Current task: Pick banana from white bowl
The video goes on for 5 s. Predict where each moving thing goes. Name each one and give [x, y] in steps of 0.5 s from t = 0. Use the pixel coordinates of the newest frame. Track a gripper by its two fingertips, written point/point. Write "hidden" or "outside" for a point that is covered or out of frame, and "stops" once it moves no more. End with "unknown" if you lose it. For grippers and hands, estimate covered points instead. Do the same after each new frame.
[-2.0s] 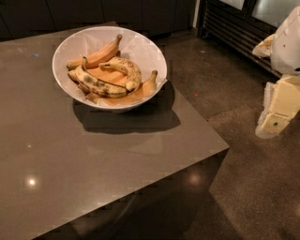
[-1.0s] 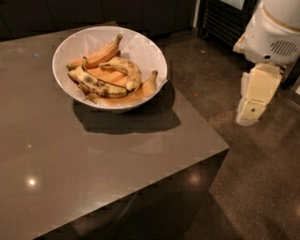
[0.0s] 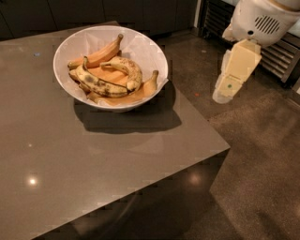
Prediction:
robot gripper with cream fingers: [220, 100]/[225, 37] [203, 91]/[211, 31] [185, 82]/[197, 26] [168, 73]/[184, 22] [151, 67]/[170, 19] [135, 61]/[156, 17] [128, 58]/[151, 19] [129, 57]/[153, 24] [130, 58]/[153, 26] [131, 58]/[155, 27] [131, 58]/[156, 24]

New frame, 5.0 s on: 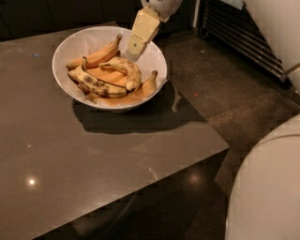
robot gripper with cream fingers: [131, 58]/[156, 24] [122, 62]/[149, 30] [112, 68]/[140, 38] [112, 72]/[132, 51] [115, 71]/[128, 58] [116, 72]/[129, 60] [118, 75]/[131, 62] [119, 77]/[132, 64] [122, 75]/[131, 64] [121, 74]/[131, 63] [119, 73]/[128, 61]

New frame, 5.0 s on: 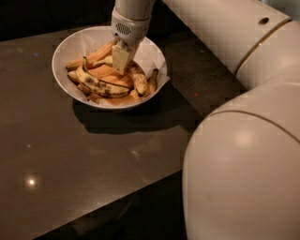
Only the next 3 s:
brown-speckled yellow banana: [128, 70] [128, 68] [123, 67] [118, 70] [116, 69] [122, 85] [128, 101]
robot gripper with cream fingers: [119, 73]/[128, 61] [118, 71]/[127, 58] [112, 69]/[121, 56] [107, 73]/[116, 58] [105, 72]/[114, 57] [110, 87]/[120, 73] [116, 103]/[127, 89]

